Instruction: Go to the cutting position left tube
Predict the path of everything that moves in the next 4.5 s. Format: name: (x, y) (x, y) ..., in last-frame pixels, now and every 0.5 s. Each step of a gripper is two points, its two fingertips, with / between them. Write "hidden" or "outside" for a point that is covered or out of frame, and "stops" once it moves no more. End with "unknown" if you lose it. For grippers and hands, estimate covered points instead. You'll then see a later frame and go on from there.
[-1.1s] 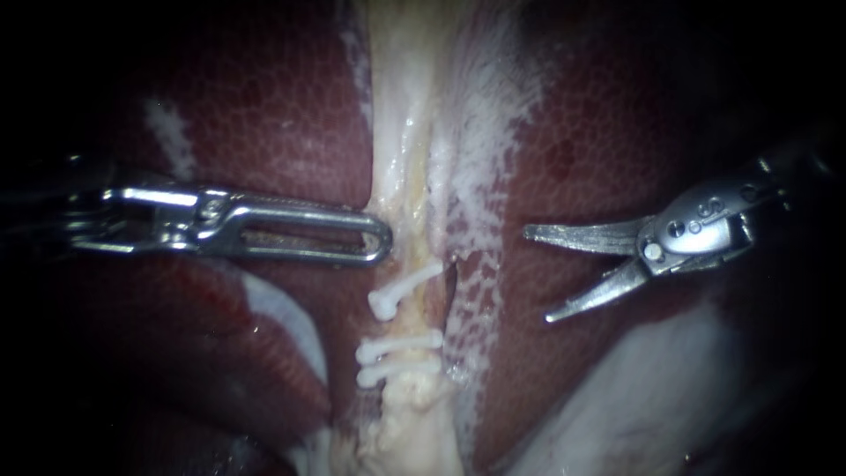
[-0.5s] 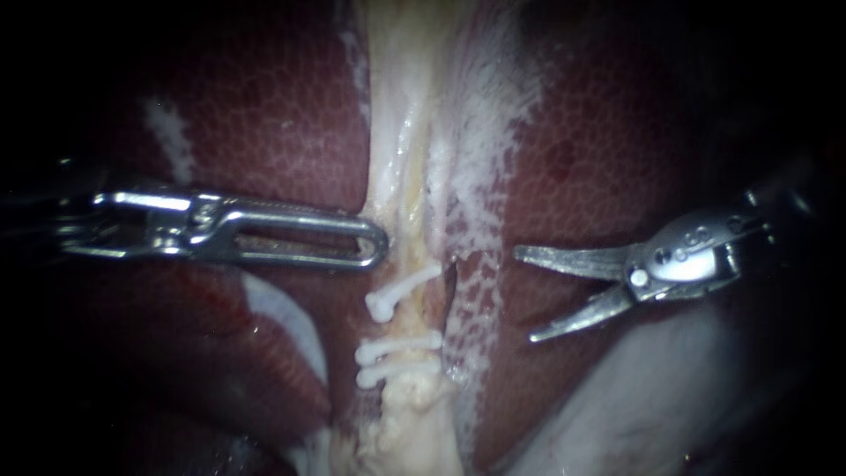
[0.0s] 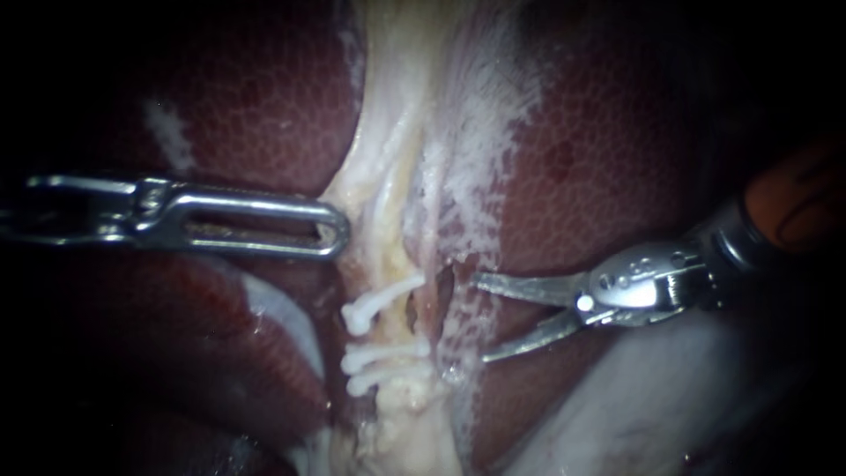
pale duct with white clips: (385, 301) (376, 303) (367, 304) stops
left gripper: (348, 229)/(344, 237) (336, 227)/(332, 235) (324, 225)/(321, 233) stops
right gripper: (475, 279)/(482, 358) (436, 291)/(442, 368) (398, 303)/(401, 378) (378, 313)/(376, 386) (363, 318)/(355, 392) (353, 318)/(338, 387) (352, 316)/(333, 382) (351, 315)/(332, 381) (349, 318)/(330, 378) (344, 332)/(328, 372)

